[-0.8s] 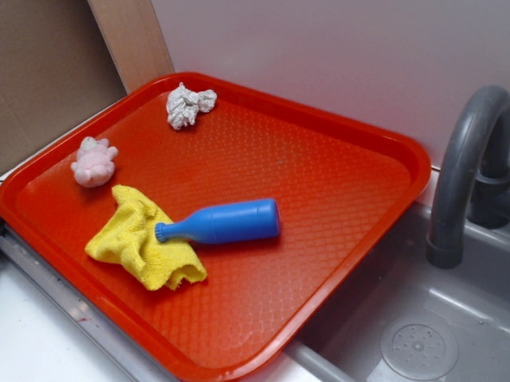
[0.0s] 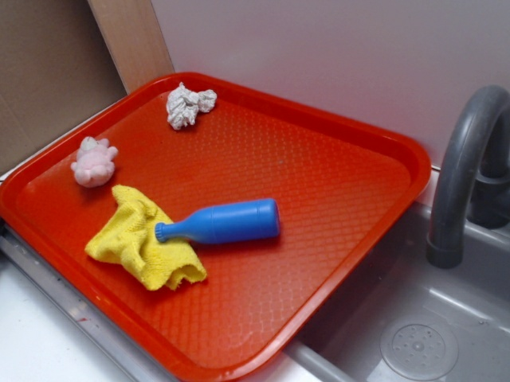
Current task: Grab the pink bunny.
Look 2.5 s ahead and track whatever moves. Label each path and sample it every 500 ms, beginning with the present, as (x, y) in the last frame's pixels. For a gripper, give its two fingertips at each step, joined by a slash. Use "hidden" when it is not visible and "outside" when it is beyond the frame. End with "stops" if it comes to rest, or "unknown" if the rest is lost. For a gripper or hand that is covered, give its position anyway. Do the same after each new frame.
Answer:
pink plush bunny: (95, 162) (95, 162) (95, 162) (94, 161) (80, 158) (64, 94)
robot's right gripper: outside outside/(43, 55) (43, 148)/(96, 131) (89, 178)/(134, 160) (83, 162)/(117, 157) (67, 87)/(97, 92)

